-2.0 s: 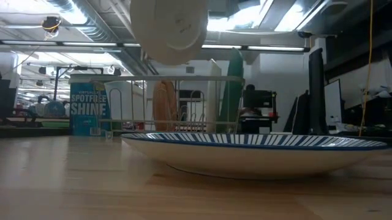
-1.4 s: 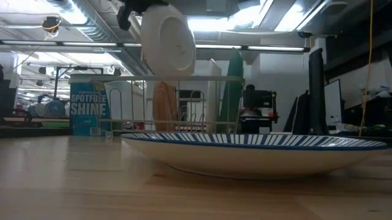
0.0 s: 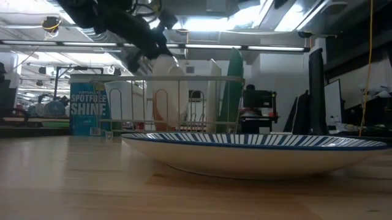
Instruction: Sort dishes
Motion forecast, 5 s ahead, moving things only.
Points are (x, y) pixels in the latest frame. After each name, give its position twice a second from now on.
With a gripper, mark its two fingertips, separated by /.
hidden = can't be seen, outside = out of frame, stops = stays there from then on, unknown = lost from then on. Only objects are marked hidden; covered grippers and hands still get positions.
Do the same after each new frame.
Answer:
white patterned plate: (170, 90) (172, 96) (174, 101) (177, 101) (181, 101) (181, 101) (181, 101) (181, 101) hidden hidden hidden
blue striped plate: (257, 153) (257, 153) (257, 153) (257, 153) (257, 153) (257, 153) (257, 153) (257, 153) (255, 135) (252, 113) (247, 89)
robot's left gripper: (173, 54)/(173, 54) (176, 68)/(177, 67) (173, 70)/(179, 66) (172, 61)/(180, 59) (179, 42)/(185, 41) (182, 19)/(177, 16) (117, 88)/(88, 100) (147, 130)/(124, 152) (153, 138)/(129, 158) (152, 141)/(136, 155) (149, 110)/(147, 111)
robot's right gripper: (278, 9)/(281, 7) (273, 38)/(276, 35) (272, 42)/(275, 39) (272, 43)/(275, 41) (273, 47)/(276, 46) (279, 70)/(280, 70) (281, 110)/(285, 113) (299, 147)/(306, 151) (286, 156)/(293, 161) (280, 152)/(288, 158) (279, 151)/(286, 156)

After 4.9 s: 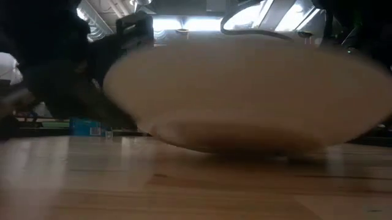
blue striped plate: (250, 96) (235, 63) (216, 32) (187, 17) (181, 42) (185, 56) (189, 69) (189, 78) (186, 85) (184, 93) (184, 95)
robot's left gripper: (144, 127)/(140, 130) (165, 58)/(165, 58) outside outside (176, 16)/(176, 16) (182, 37)/(182, 37) (186, 52)/(186, 52) (185, 49)/(185, 49) (182, 58)/(182, 58) (180, 63)/(181, 63) (179, 63)/(182, 61)
robot's right gripper: (279, 152)/(287, 157) (272, 98)/(277, 104) (282, 35)/(286, 40) (291, 17)/(294, 21) (291, 19)/(295, 22) stops

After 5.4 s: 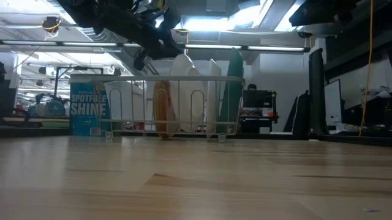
blue striped plate: (186, 94) (194, 98) (197, 100) stops
robot's left gripper: (181, 55)/(183, 53) (180, 57)/(181, 56) (162, 7)/(163, 6) (117, 16)/(117, 15) (107, 53)/(107, 52) (101, 50)/(101, 50) stops
robot's right gripper: (291, 21)/(294, 25) (291, 22)/(294, 25) (303, 9)/(304, 14) (317, 32)/(319, 36) (313, 66)/(313, 71) (318, 84)/(316, 90) (354, 37)/(341, 46) (366, 10)/(351, 20) (380, 19)/(363, 28) (371, 45)/(357, 52) (371, 46)/(357, 53)

